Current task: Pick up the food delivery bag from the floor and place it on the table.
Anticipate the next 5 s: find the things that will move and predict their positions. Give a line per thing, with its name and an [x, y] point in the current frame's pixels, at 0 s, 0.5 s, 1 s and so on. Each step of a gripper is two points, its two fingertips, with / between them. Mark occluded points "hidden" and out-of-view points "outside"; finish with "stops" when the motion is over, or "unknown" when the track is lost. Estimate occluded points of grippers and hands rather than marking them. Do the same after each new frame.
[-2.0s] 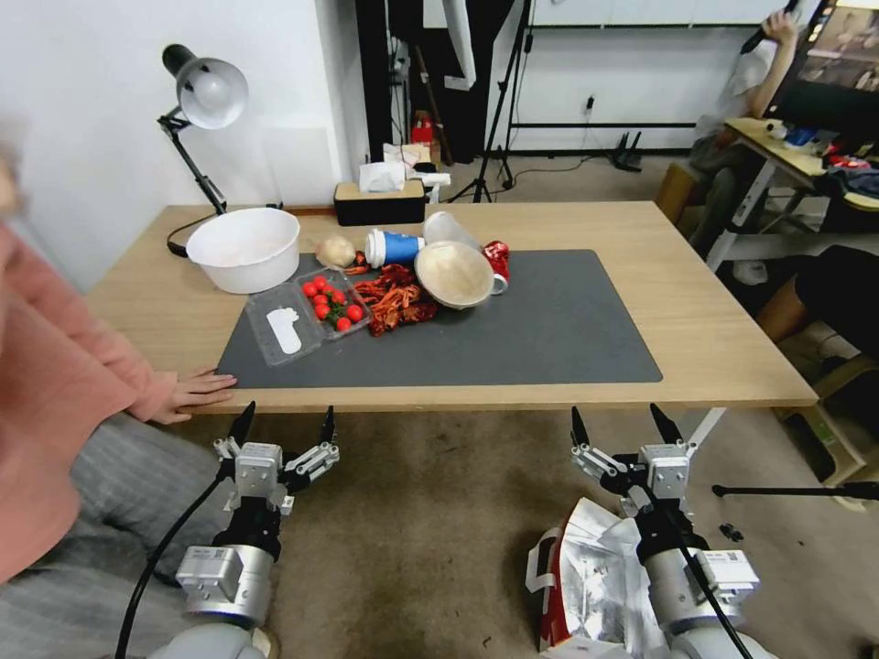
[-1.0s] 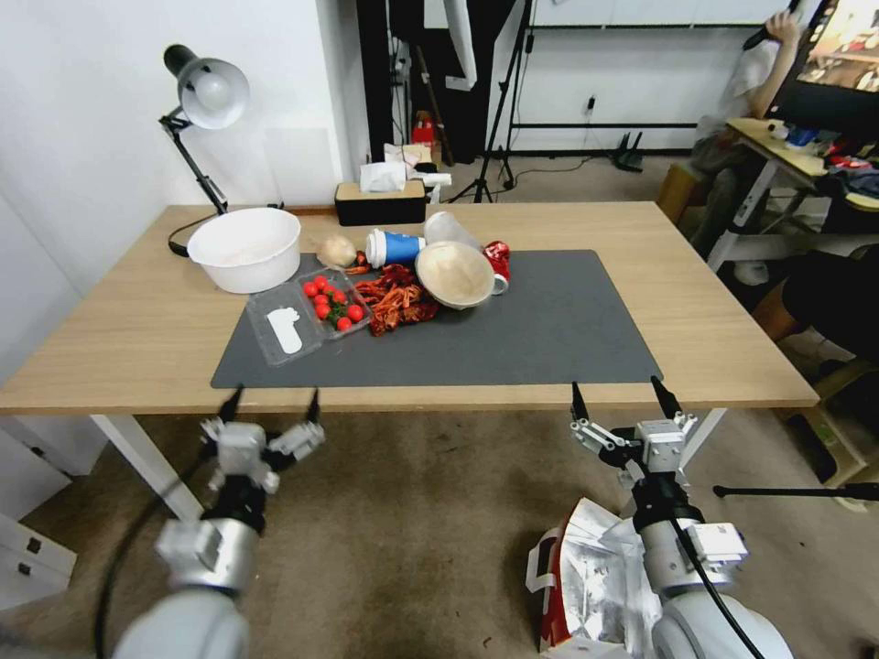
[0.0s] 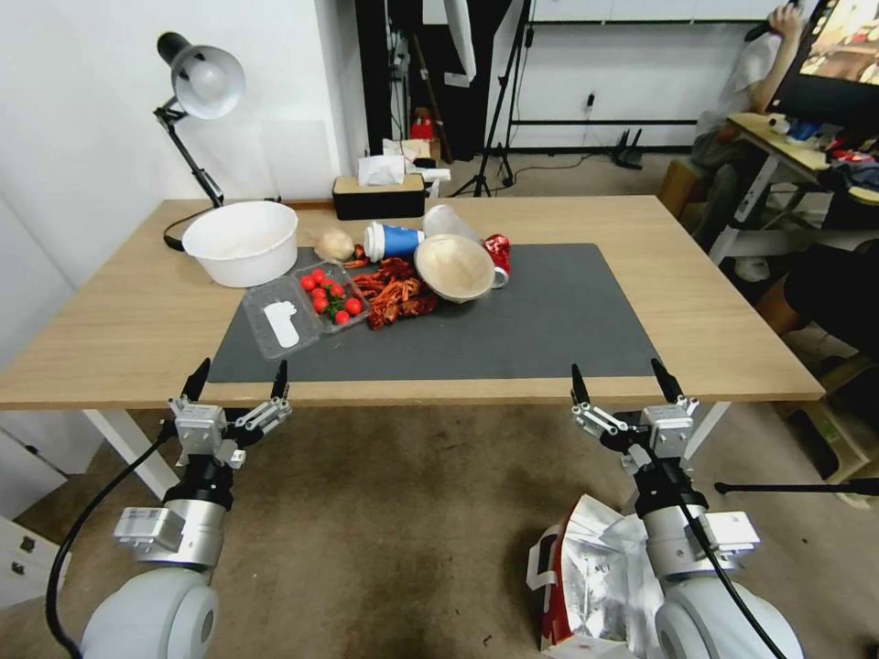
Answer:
red and white delivery bag: [608, 589] [612, 586] [616, 583] [619, 580] [622, 578] [625, 575] [629, 572] [632, 569] [636, 567] [640, 565] [644, 562]
robot's left gripper: [212, 359]/[286, 361] [211, 367]/[287, 371] [212, 368]/[288, 373] [209, 372]/[285, 376] [208, 376]/[285, 380] [212, 377]/[288, 381] [213, 378]/[289, 382] stops

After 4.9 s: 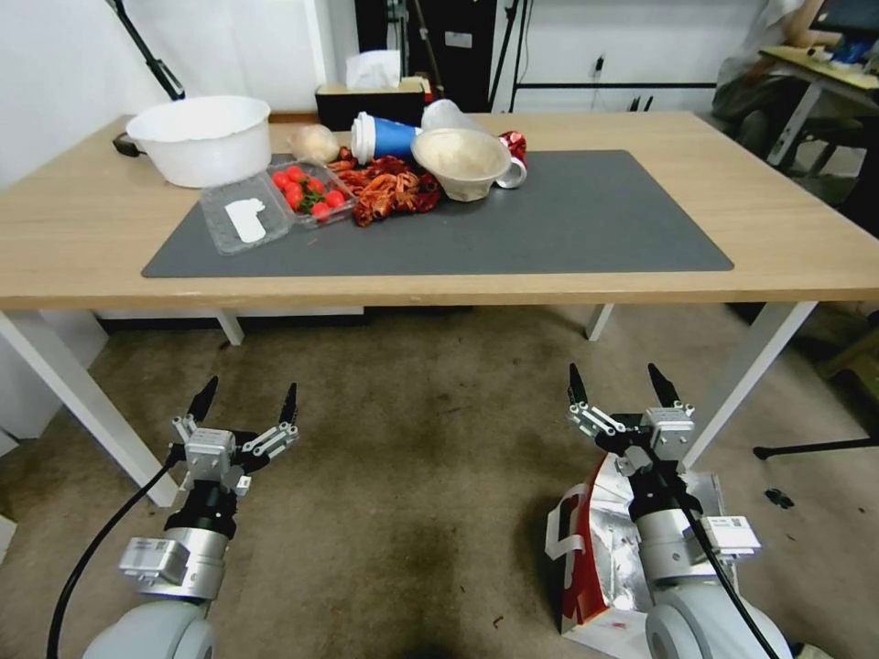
red and white delivery bag: [643, 563] [648, 560] [652, 557] [657, 554] [662, 551] [668, 547] [678, 539] stops
robot's right gripper: [651, 365]/[575, 365] [655, 362]/[579, 362] [653, 361]/[577, 361] [655, 359]/[579, 359] [659, 360]/[582, 359] [660, 359]/[583, 358] [660, 360]/[583, 359] [660, 361]/[583, 360] [684, 364]/[605, 364] [768, 388]/[681, 386] [826, 413]/[736, 407]

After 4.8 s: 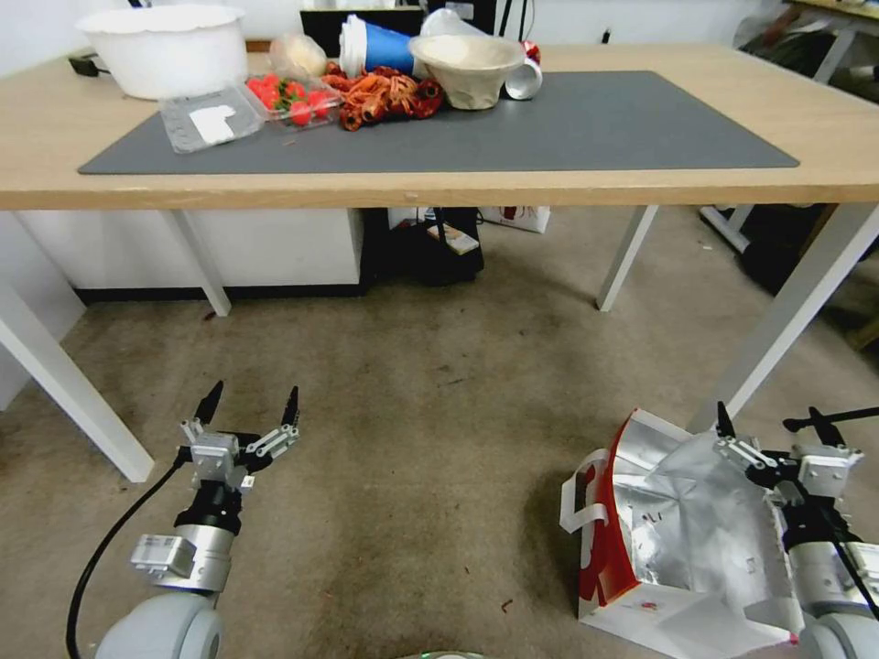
red and white delivery bag: [680, 537] [680, 537] [680, 537] [680, 537] [681, 537] [667, 531] [642, 521] [618, 512] [594, 505] [570, 499] [556, 508]
robot's left gripper: [224, 381]/[297, 387] [223, 382]/[295, 388] [224, 384]/[297, 390] [224, 385]/[297, 391] [224, 386]/[298, 392] [225, 386]/[298, 393] [222, 386]/[296, 392] [215, 383]/[290, 388] [217, 376]/[291, 382] [212, 370]/[288, 378] [209, 368]/[286, 377]
robot's right gripper: [810, 409]/[721, 403] [849, 428]/[758, 421] [847, 453]/[763, 444] [808, 457]/[746, 449] [756, 459]/[738, 457] [751, 457]/[751, 457] [725, 424]/[725, 424] [674, 386]/[674, 386] [629, 354]/[629, 354] [597, 335]/[597, 335] [591, 363]/[591, 363]

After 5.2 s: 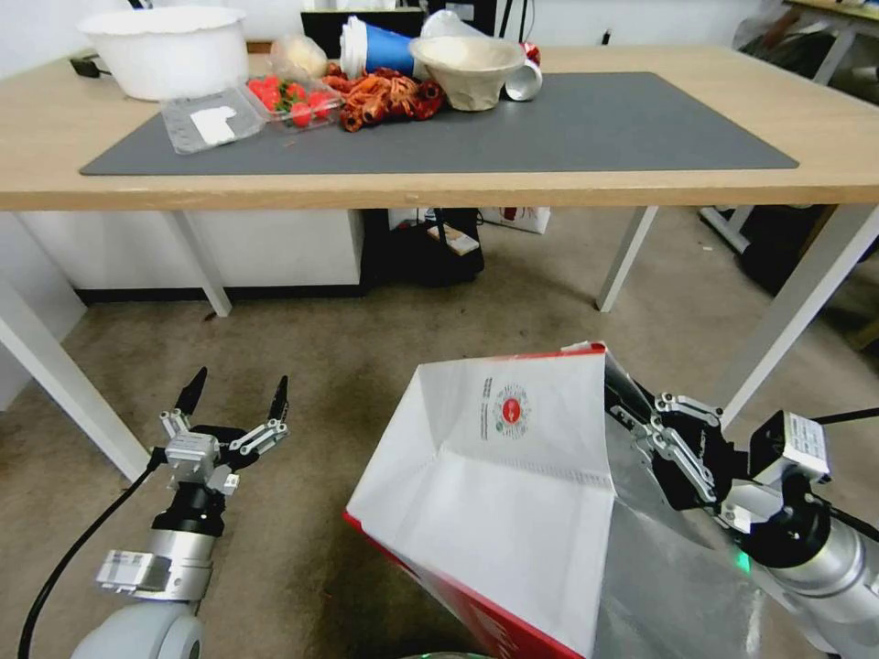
red and white delivery bag: [554, 515] [552, 527] [554, 530] stops
robot's left gripper: [209, 370]/[286, 378] [205, 371]/[284, 380] [202, 373]/[279, 379] [201, 368]/[280, 375] [200, 367]/[280, 375] [187, 364]/[271, 371] [180, 360]/[266, 367] [189, 359]/[273, 368] [195, 359]/[279, 369] stops
robot's right gripper: [590, 376]/[590, 376] [590, 389]/[589, 390] [595, 384]/[595, 385] [594, 389]/[594, 390] [599, 396]/[599, 396] stops

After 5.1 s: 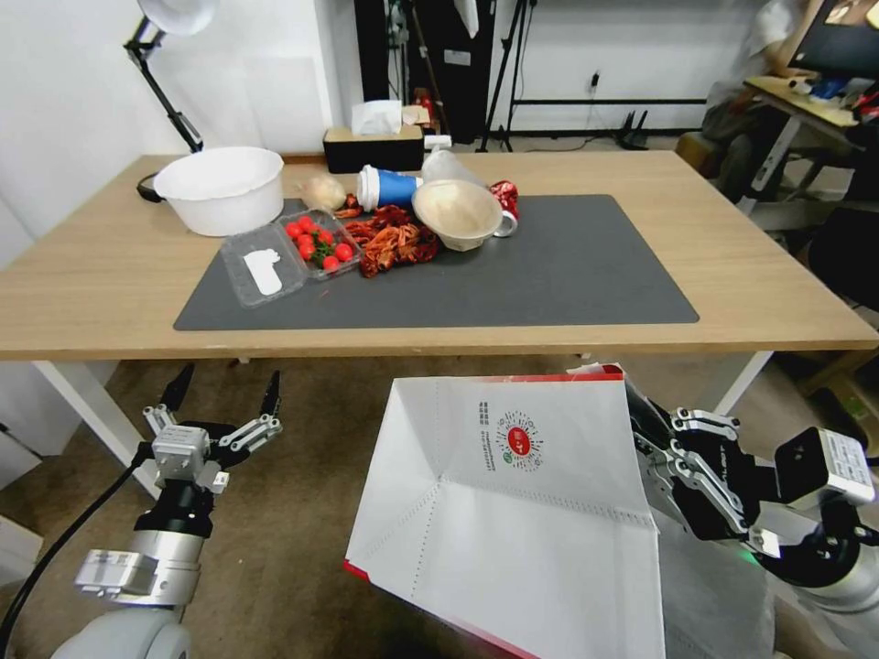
red and white delivery bag: [558, 531] [556, 530] [556, 530] [554, 532] [551, 533] [547, 524] [551, 476] [568, 388] [612, 317] [646, 261] [673, 237]
robot's left gripper: [196, 363]/[278, 372] [196, 368]/[279, 376] [195, 367]/[279, 375] [195, 367]/[279, 376] [200, 362]/[284, 373] [195, 363]/[280, 373] [194, 363]/[279, 372] [194, 364]/[280, 374] [199, 366]/[285, 377] [203, 369]/[288, 380] [208, 373]/[293, 385]
robot's right gripper: [601, 394]/[601, 394] [602, 392]/[602, 392] [603, 392]/[603, 392] [601, 395]/[601, 396] [599, 395]/[599, 395] [597, 394]/[597, 394] [633, 330]/[633, 331] [701, 207]/[701, 207] [761, 122]/[760, 122] [831, 55]/[831, 55] [847, 70]/[847, 70]

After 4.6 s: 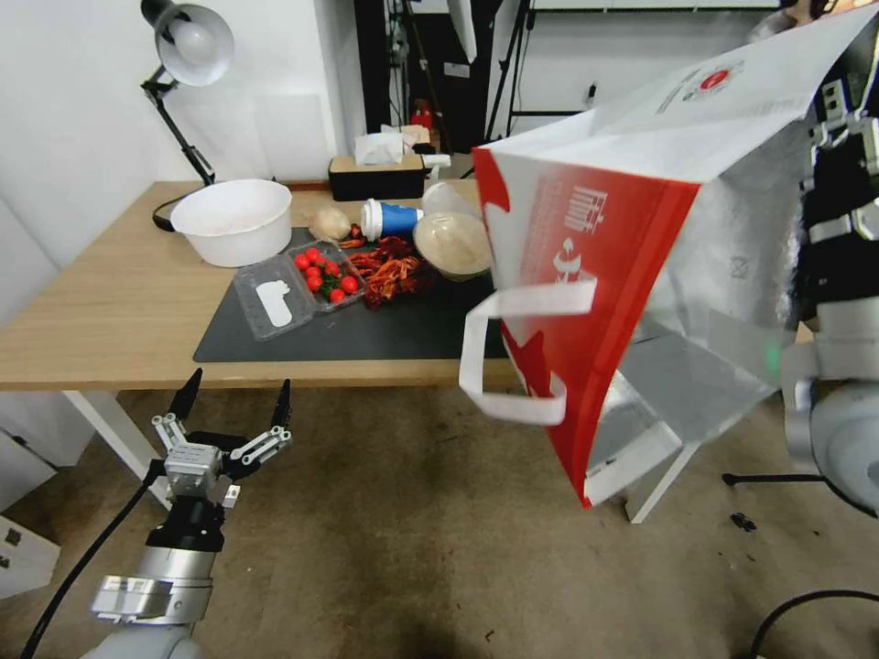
red and white delivery bag: [652, 250] [678, 234] [694, 217] [690, 202] [668, 197] [644, 199] stops
robot's left gripper: [204, 369]/[289, 381] [209, 374]/[293, 385] [211, 375]/[296, 387] [216, 379]/[298, 391] [217, 380]/[299, 391] [217, 381]/[299, 393] [216, 379]/[298, 391] [215, 380]/[297, 391] [202, 381]/[284, 388] [204, 390]/[283, 395] [206, 396]/[283, 401]
robot's right gripper: [837, 49]/[836, 49] [854, 74]/[854, 73] [856, 87]/[856, 87] [840, 90]/[832, 78] [852, 103]/[823, 63] [850, 117]/[810, 68] [837, 122]/[785, 88] [788, 175]/[719, 176] [738, 256]/[664, 257] [708, 331]/[635, 328] [672, 381]/[603, 379]

